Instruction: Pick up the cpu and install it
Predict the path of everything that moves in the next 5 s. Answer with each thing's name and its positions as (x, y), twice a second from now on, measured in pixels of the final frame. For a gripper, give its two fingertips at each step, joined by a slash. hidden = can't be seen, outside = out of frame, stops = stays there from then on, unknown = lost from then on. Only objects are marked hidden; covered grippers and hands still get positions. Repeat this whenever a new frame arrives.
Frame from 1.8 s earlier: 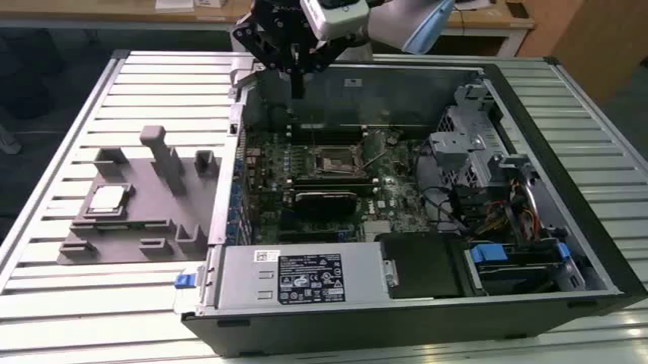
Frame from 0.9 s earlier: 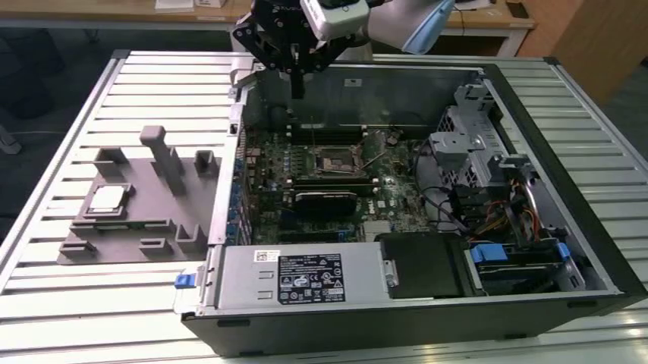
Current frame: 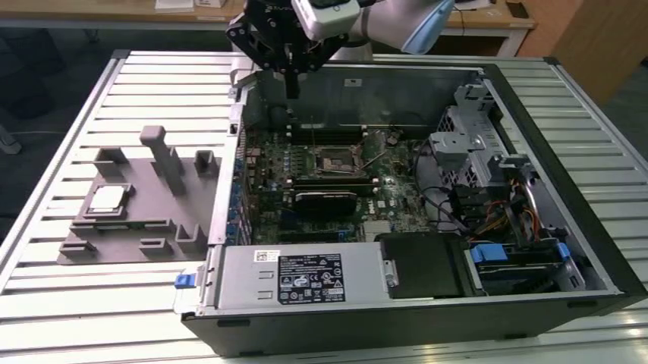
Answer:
gripper: (294, 95)/(294, 95) (289, 95)/(289, 95) (285, 95)/(285, 95) (282, 95)/(282, 95) (279, 95)/(278, 95) (275, 95)/(274, 95) (271, 95)/(270, 95) (266, 95)/(266, 95) (262, 95)/(261, 95) (258, 95)/(257, 95) (254, 95)/(253, 95)

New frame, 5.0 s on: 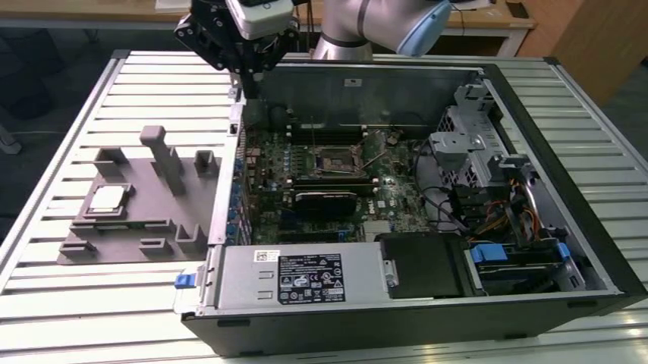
gripper: (254, 95)/(253, 95) (249, 95)/(248, 95) (244, 95)/(243, 95) (239, 95)/(238, 95) (234, 95)/(233, 95) (229, 95)/(228, 95) (223, 95)/(223, 95) (219, 95)/(218, 95) (213, 95)/(213, 95) (205, 95)/(205, 95) (197, 96)/(196, 96)

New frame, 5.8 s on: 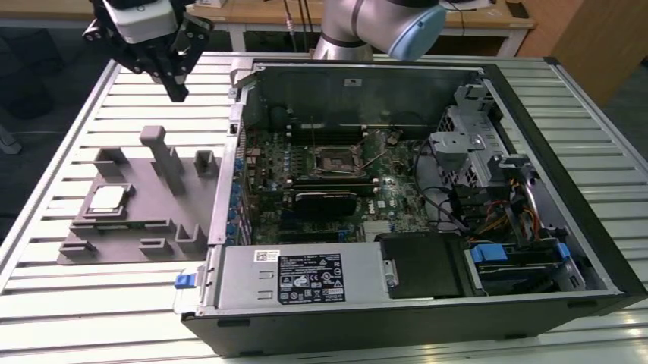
gripper: (183, 97)/(183, 97) (173, 99)/(173, 99) (166, 101)/(166, 101) (161, 104)/(161, 104) (154, 107)/(153, 107) (149, 110)/(149, 110) (142, 113)/(142, 113) (135, 115)/(135, 115) (129, 117)/(129, 117) (126, 121)/(125, 121) (123, 125)/(122, 125)

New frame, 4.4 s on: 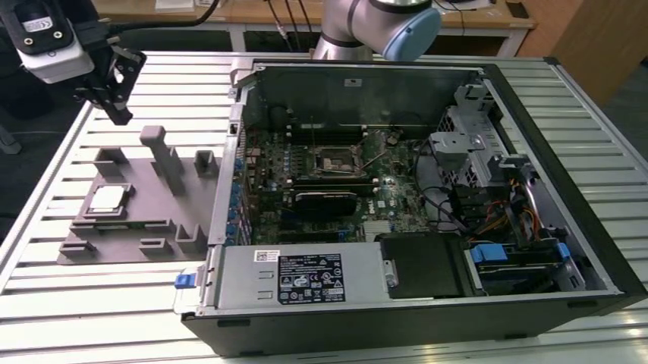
gripper: (126, 120)/(126, 120) (123, 124)/(123, 124) (120, 128)/(119, 128) (117, 131)/(116, 131) (114, 134)/(114, 134) (112, 137)/(112, 137) (111, 140)/(111, 140) (110, 142)/(109, 142) stops

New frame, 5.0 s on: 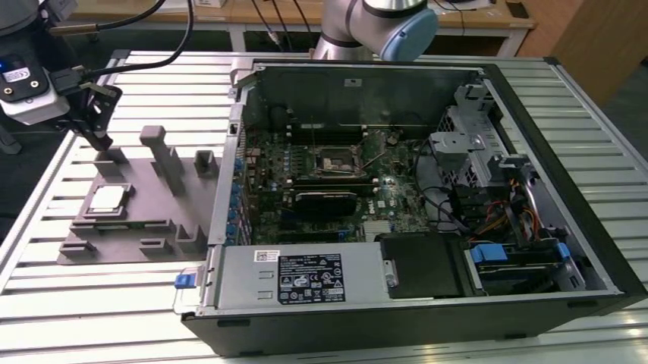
gripper: (107, 146)/(106, 146) (107, 146)/(106, 146) (105, 146)/(105, 146) (104, 148)/(103, 148) (104, 151)/(103, 151) (102, 154)/(102, 154) (100, 156)/(100, 156) (99, 158)/(98, 158) (99, 162)/(98, 162) (98, 165)/(98, 165) (98, 168)/(98, 168)

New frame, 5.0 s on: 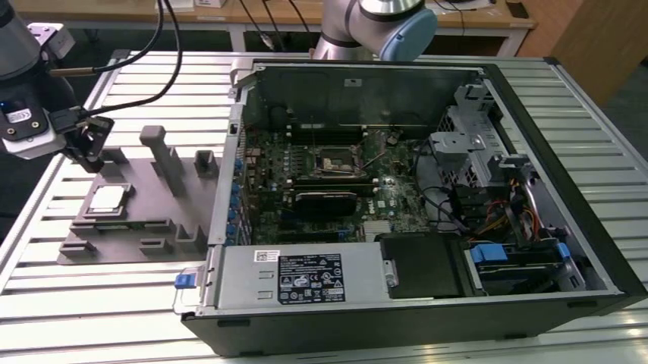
gripper: (98, 168)/(98, 168) (98, 170)/(98, 170) (98, 173)/(97, 173) (98, 175)/(98, 175) (99, 178)/(99, 178) (99, 180)/(99, 180) (100, 182)/(99, 182) (101, 183)/(101, 183) (102, 186)/(102, 186) (104, 188)/(104, 188) (106, 190)/(105, 190)

